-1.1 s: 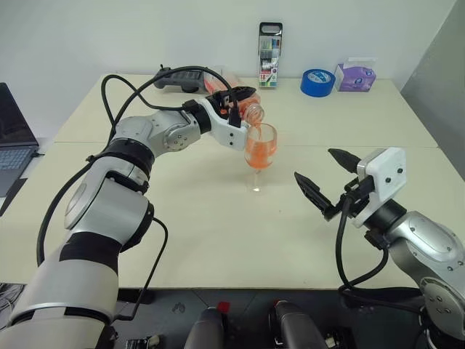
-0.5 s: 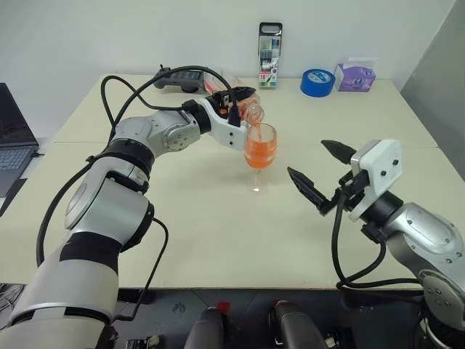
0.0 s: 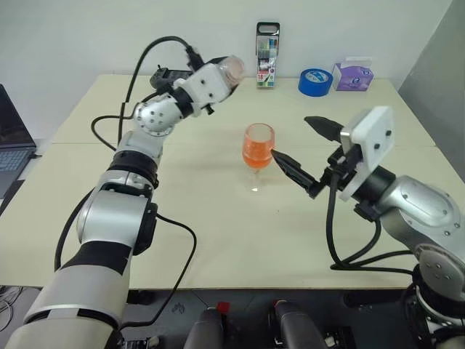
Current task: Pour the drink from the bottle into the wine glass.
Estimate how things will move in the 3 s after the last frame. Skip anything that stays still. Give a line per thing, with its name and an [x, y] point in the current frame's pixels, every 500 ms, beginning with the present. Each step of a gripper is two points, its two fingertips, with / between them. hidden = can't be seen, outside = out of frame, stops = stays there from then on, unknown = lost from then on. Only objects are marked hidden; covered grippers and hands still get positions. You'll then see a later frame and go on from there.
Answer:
clear bottle of orange drink: [222, 77] [171, 113] [153, 140] stops
left gripper: [228, 57]/[238, 82] [157, 98]/[184, 101] [136, 124]/[162, 124] [130, 128]/[161, 131] [123, 132]/[160, 140] [134, 133]/[163, 150] [162, 126]/[180, 151]
right gripper: [271, 150]/[304, 118] [234, 127]/[264, 97] [206, 130]/[235, 100] [211, 128]/[238, 97] [217, 125]/[241, 93] [250, 125]/[272, 94] [302, 130]/[325, 105]

